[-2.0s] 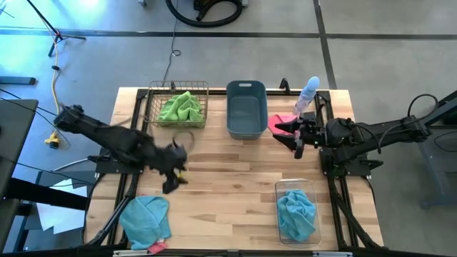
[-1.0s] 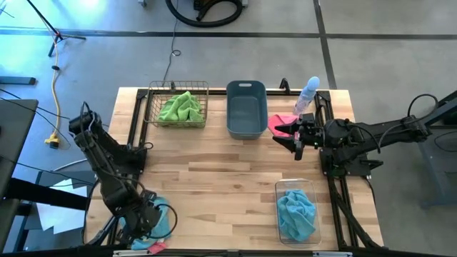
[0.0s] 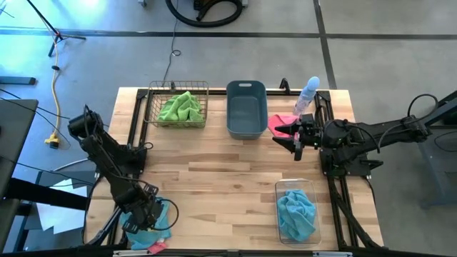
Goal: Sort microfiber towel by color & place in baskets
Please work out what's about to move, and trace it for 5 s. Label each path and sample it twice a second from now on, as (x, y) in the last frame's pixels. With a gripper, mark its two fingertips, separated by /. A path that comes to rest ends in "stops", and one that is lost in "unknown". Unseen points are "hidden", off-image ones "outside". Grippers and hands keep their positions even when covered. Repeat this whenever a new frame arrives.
blue microfiber towel: (146, 221) (146, 221) (149, 219) (172, 204) (187, 198) (197, 196) (207, 194) (208, 191) stops
robot's left gripper: (147, 208)/(142, 220) (141, 215)/(141, 216) (135, 206)/(135, 206) (165, 187)/(165, 187) (213, 170)/(213, 170) (188, 178)/(188, 178) (203, 185)/(203, 185) (207, 178)/(206, 185) (203, 169)/(202, 182) (199, 179)/(197, 194) (203, 176)/(202, 189)

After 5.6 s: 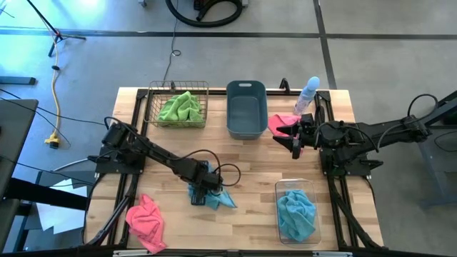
blue microfiber towel: (209, 188) (219, 179) (240, 178) (271, 189) (288, 196) (297, 200) (302, 202) stops
robot's left gripper: (204, 182)/(204, 188) (206, 178)/(206, 178) (231, 177)/(231, 177) (263, 190)/(263, 190) (286, 196)/(286, 196) (294, 200)/(294, 200) (298, 199)/(297, 201) (296, 198)/(295, 204) (294, 195)/(292, 208) (292, 191)/(289, 204) (281, 179)/(278, 192)
robot's right gripper: (273, 137)/(276, 130) (273, 136)/(276, 130) (274, 130)/(275, 128) (274, 129)/(275, 127) (275, 128)/(275, 126) (275, 127)/(276, 125) (275, 126)/(276, 124) (275, 127)/(276, 124) (275, 127)/(276, 125) (278, 126)/(279, 123) (283, 136)/(281, 132)

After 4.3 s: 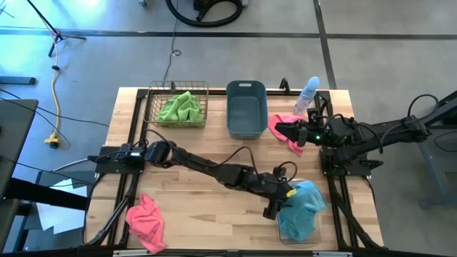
robot's left gripper: (295, 192)/(292, 205) (283, 187)/(280, 199) (266, 167)/(264, 180) (230, 149)/(233, 159) (229, 147)/(232, 157) (229, 147)/(232, 157) (229, 148)/(232, 157) (230, 147)/(233, 157) stops
robot's right gripper: (275, 127)/(276, 124) (283, 128)/(281, 125) (286, 147)/(282, 143) (291, 186)/(293, 183) (317, 196)/(325, 193) (329, 203)/(334, 194) (325, 207)/(327, 196) (322, 205)/(322, 201) (323, 203)/(323, 203) (314, 203)/(314, 203) (302, 204)/(302, 204)

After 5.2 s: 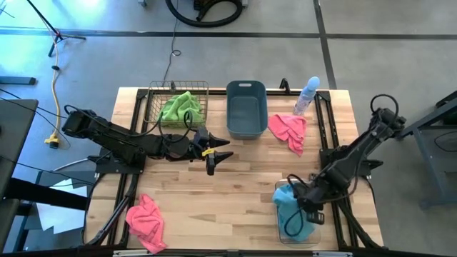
robot's right gripper: (310, 208)/(310, 208) (306, 211)/(306, 211) (305, 216)/(306, 209) (317, 224)/(319, 211) (282, 220)/(281, 209) (285, 207)/(285, 206) (293, 198)/(293, 198) (296, 204)/(296, 204) (295, 206)/(295, 206) (292, 206)/(292, 206) (298, 206)/(298, 206)

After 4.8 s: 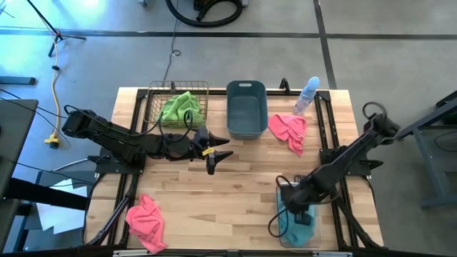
pink microfiber towel: (288, 131) (288, 131) (288, 131) (288, 131) (288, 131) (288, 131) (288, 131) (289, 134) (290, 137) (288, 128) (274, 104)
robot's left gripper: (230, 142)/(233, 152) (229, 140)/(232, 150) (211, 142)/(210, 153) (196, 138)/(194, 150) (194, 129)/(194, 141) (193, 116)/(196, 126) (195, 110)/(197, 121) (195, 109)/(197, 119) (195, 109)/(197, 118) (194, 103)/(196, 112) (191, 91)/(194, 99)
robot's right gripper: (295, 208)/(295, 208) (291, 194)/(291, 194) (265, 170)/(268, 164) (275, 144)/(287, 144) (290, 120)/(302, 122) (287, 126)/(298, 128) (291, 121)/(301, 125) (287, 125)/(297, 128) (293, 131)/(293, 131) (294, 127)/(294, 127) (282, 104)/(282, 104)

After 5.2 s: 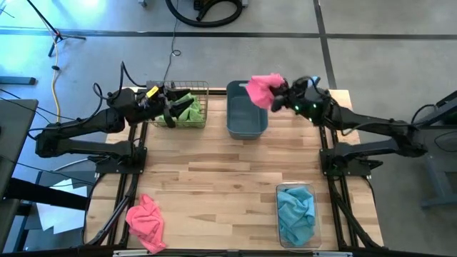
pink microfiber towel: (265, 91) (249, 91) (246, 108) (249, 119) stops
robot's left gripper: (191, 91)/(194, 99) (191, 91)/(194, 99) (191, 92)/(194, 101) (192, 93)/(194, 102) (192, 93)/(194, 102) (192, 94)/(194, 102) (192, 94)/(194, 102) (193, 96)/(195, 105) (193, 96)/(195, 105) (201, 112)/(200, 120) (199, 148)/(200, 159)
robot's right gripper: (271, 87)/(271, 87) (252, 85)/(252, 85) (245, 102)/(245, 102) (247, 114)/(247, 114) (245, 117)/(245, 116) (247, 123)/(247, 113) (242, 113)/(243, 102) (264, 121)/(266, 110) (281, 129)/(286, 120) (277, 128)/(281, 119) (277, 129)/(281, 119)

